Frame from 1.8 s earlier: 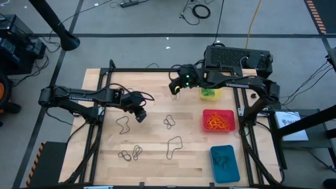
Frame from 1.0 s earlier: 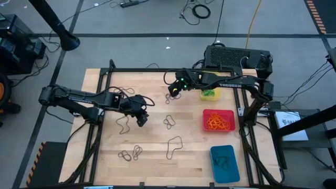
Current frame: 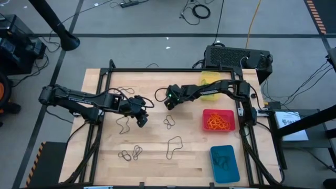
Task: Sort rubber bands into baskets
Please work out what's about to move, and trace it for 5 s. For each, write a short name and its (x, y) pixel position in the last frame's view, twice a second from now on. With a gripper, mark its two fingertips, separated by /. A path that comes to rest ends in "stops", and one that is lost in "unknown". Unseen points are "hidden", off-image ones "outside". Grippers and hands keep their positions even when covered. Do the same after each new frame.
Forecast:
black rubber band: hidden (170, 100) hidden hidden hidden hidden hidden (182, 90) hidden hidden hidden
robot's right gripper: (173, 100)/(176, 99) (174, 92)/(174, 92) (171, 93)/(173, 92) (171, 101)/(176, 96) (176, 98)/(177, 98) (174, 86)/(174, 86) (174, 86)/(174, 86) (176, 83)/(178, 81) (176, 89)/(182, 85) (181, 88)/(187, 85) (183, 94)/(186, 92)

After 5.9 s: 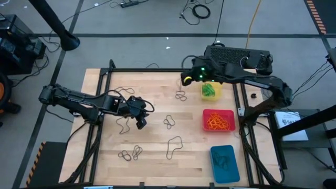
black rubber band: (180, 85) (187, 128) (191, 153) hidden hidden hidden hidden hidden (221, 157) stops
robot's left gripper: (148, 111)/(149, 115) (151, 114)/(152, 118) (151, 118)/(152, 122) (164, 122)/(165, 125) (168, 122)/(169, 124) (170, 122)/(171, 124) (170, 120)/(171, 122) (169, 116)/(170, 117) (164, 116)/(166, 118) (147, 112)/(148, 115) (144, 108)/(145, 111)
robot's right gripper: (184, 75)/(184, 75) (186, 110)/(186, 110) (209, 165)/(209, 165) (230, 159)/(230, 159) (228, 162)/(228, 162) (231, 164)/(231, 164) (230, 157)/(231, 155) (227, 156)/(229, 151) (215, 144)/(217, 139) (182, 107)/(185, 104) (168, 114)/(169, 110)

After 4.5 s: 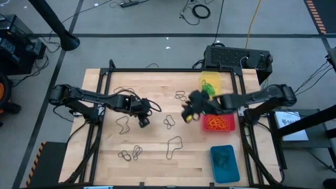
black rubber band: (137, 152) (137, 152) (137, 152) (137, 152) (137, 152) (138, 152) hidden (193, 150) hidden hidden hidden
robot's left gripper: (147, 112)/(148, 115) (144, 108)/(145, 111) (138, 108)/(140, 111) (125, 113)/(126, 116) (121, 115)/(123, 118) (128, 117)/(129, 120) (130, 116)/(132, 119) (142, 117)/(144, 120) (153, 117)/(156, 118) (158, 120)/(160, 121) (151, 125)/(152, 128)
robot's right gripper: (182, 107)/(185, 104) (168, 114)/(169, 110) (159, 124)/(159, 120) (142, 145)/(141, 141) (135, 157)/(133, 154) (141, 156)/(141, 156) (159, 142)/(159, 142) (196, 145)/(196, 145) (222, 161)/(222, 161) (225, 164)/(224, 161) (227, 172)/(229, 168)

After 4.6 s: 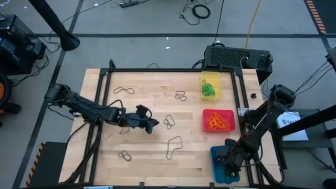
robot's left gripper: (158, 121)/(160, 122) (148, 125)/(150, 128) (137, 119)/(139, 122) (136, 119)/(137, 122) (135, 122)/(137, 124) (136, 122)/(138, 124) (136, 117)/(138, 120) (141, 113)/(143, 116) (147, 115)/(149, 118) (147, 117)/(149, 120) (146, 118)/(147, 121)
robot's right gripper: (225, 165)/(225, 161) (225, 174)/(227, 169) (193, 142)/(196, 139) (166, 122)/(168, 119) (163, 122)/(164, 118) (168, 124)/(168, 124) (177, 131)/(177, 131) (210, 159)/(210, 159) (221, 160)/(221, 160) (224, 158)/(226, 155) (211, 155)/(213, 150)

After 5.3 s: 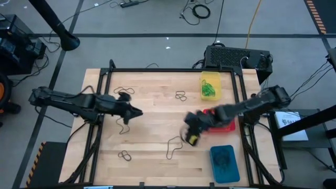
robot's left gripper: (143, 112)/(144, 114) (143, 127)/(143, 128) (138, 147)/(138, 148) (139, 153)/(140, 153) (141, 152)/(141, 152) (130, 129)/(132, 130) (120, 134)/(121, 136) (124, 131)/(123, 133) (125, 133)/(125, 135) (130, 136)/(130, 136) (144, 142)/(144, 142)
robot's right gripper: (188, 136)/(189, 132) (150, 98)/(152, 95) (130, 92)/(132, 89) (132, 94)/(133, 91) (133, 96)/(133, 95) (144, 89)/(145, 88) (151, 122)/(152, 121) (146, 132)/(147, 130) (149, 133)/(149, 132) (155, 136)/(155, 135) (149, 138)/(149, 137)

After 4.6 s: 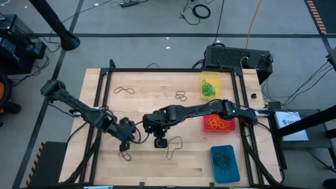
black rubber band: hidden (144, 139) hidden hidden hidden hidden hidden hidden hidden hidden (220, 162)
robot's left gripper: (134, 138)/(134, 138) (144, 141)/(144, 141) (145, 142)/(145, 142) (148, 140)/(147, 140) (147, 137)/(147, 141) (148, 133)/(147, 138) (149, 128)/(149, 133) (151, 123)/(151, 127) (150, 124)/(151, 128) (149, 127)/(150, 131) (130, 148)/(130, 153)
robot's right gripper: (155, 136)/(155, 135) (148, 140)/(148, 138) (146, 142)/(145, 135) (149, 138)/(149, 137) (161, 137)/(161, 137) (184, 145)/(184, 145) (207, 162)/(207, 162) (224, 162)/(224, 162) (229, 166)/(230, 164) (220, 178)/(223, 173) (187, 166)/(186, 159)

